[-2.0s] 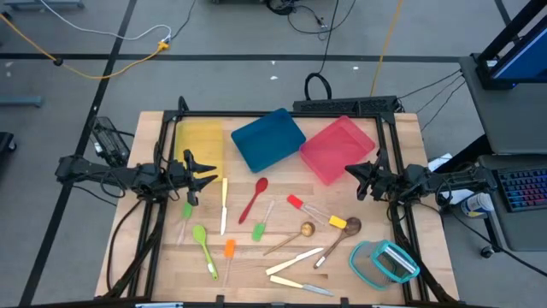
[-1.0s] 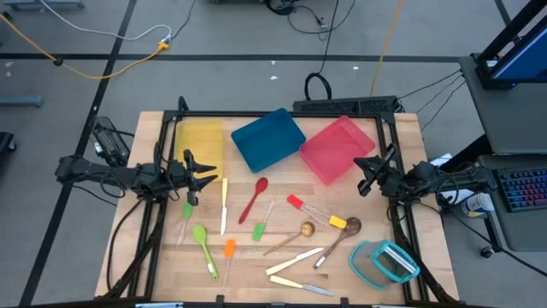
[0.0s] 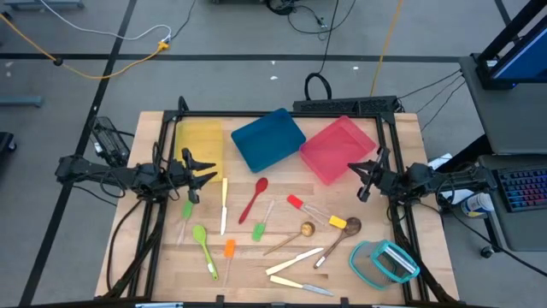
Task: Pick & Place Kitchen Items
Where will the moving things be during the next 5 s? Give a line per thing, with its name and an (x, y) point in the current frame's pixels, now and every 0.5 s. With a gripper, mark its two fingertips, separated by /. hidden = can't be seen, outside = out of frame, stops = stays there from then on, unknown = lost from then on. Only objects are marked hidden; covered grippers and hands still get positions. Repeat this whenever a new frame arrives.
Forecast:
robot's left gripper: (216, 165)/(217, 173) (216, 165)/(218, 172) (218, 177)/(217, 184) (225, 174)/(225, 182) (235, 178)/(235, 186) stops
robot's right gripper: (346, 168)/(346, 168) (351, 169)/(351, 169) (358, 173)/(358, 171) (330, 181)/(330, 172) (291, 194)/(291, 185) (290, 200)/(292, 191) (289, 202)/(293, 191) (291, 200)/(294, 192) (289, 197)/(290, 192) (297, 198)/(301, 189) (295, 201)/(300, 194)

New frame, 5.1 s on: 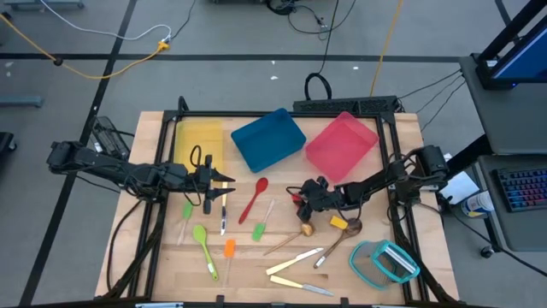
robot's right gripper: (295, 200)/(300, 193) (290, 198)/(295, 189) (293, 201)/(298, 192) (294, 198)/(298, 193) (294, 198)/(295, 196) (291, 210)/(294, 201) (296, 206)/(300, 197) (293, 207)/(296, 198) (295, 207)/(297, 201) (295, 205)/(296, 202) (288, 203)/(288, 202)

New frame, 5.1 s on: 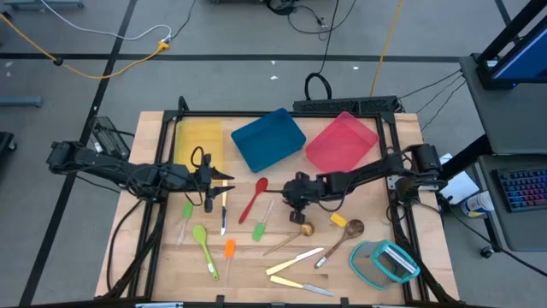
robot's left gripper: (235, 179)/(235, 187) (235, 179)/(235, 187) (235, 179)/(235, 187) (234, 179)/(235, 187) (235, 179)/(235, 186) (234, 177)/(235, 184) (234, 177)/(235, 184) (235, 183)/(235, 190) (240, 202)/(241, 210) (222, 201)/(225, 208) (200, 197)/(208, 204)
robot's right gripper: (284, 201)/(284, 200) (261, 171)/(261, 170) (283, 143)/(284, 142) (312, 141)/(313, 140) (319, 156)/(319, 155) (311, 153)/(312, 147) (295, 164)/(295, 157) (289, 196)/(288, 187) (282, 200)/(281, 189) (279, 200)/(278, 190) (278, 189)/(278, 180)

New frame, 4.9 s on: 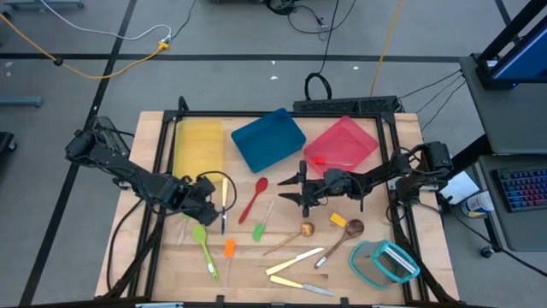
green silicone brush with clear handle: (185, 221) (185, 221) (185, 221) (185, 221) hidden hidden hidden hidden (285, 183) stops
robot's left gripper: (205, 196)/(211, 204) (183, 206)/(192, 210) (183, 206)/(191, 209) (178, 209)/(188, 211) (189, 211)/(192, 212) (190, 210)/(192, 211) (220, 190)/(221, 191) (265, 175)/(266, 176) (297, 181)/(297, 183) stops
robot's right gripper: (278, 193)/(278, 184) (278, 179)/(279, 169) (278, 187)/(278, 173) (278, 186)/(278, 174) (278, 186)/(278, 174) (278, 186)/(278, 174) (279, 192)/(276, 180) (279, 197)/(276, 184) (279, 196)/(276, 183) (278, 190)/(277, 187) (277, 186)/(277, 186)

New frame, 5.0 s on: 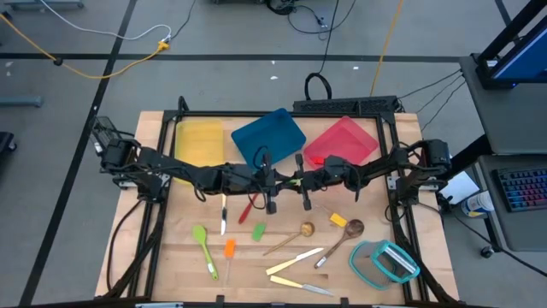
green silicone brush with clear handle: (285, 183) (284, 182) (283, 182) (296, 173) (329, 152) (336, 149) (343, 146) (342, 144) (337, 144) (334, 146) (331, 148)
robot's left gripper: (294, 180)/(295, 183) (290, 180)/(290, 183) (288, 182)/(288, 183) (284, 171)/(286, 179) (277, 167)/(282, 176) stops
robot's right gripper: (277, 186)/(277, 186) (277, 185)/(277, 185) (277, 184)/(277, 184) (278, 173)/(278, 173) (317, 141)/(317, 141) (335, 138)/(336, 138) (335, 144)/(336, 142) (332, 142)/(336, 138) (325, 146)/(330, 139) (320, 149)/(324, 141) (313, 165)/(316, 156)

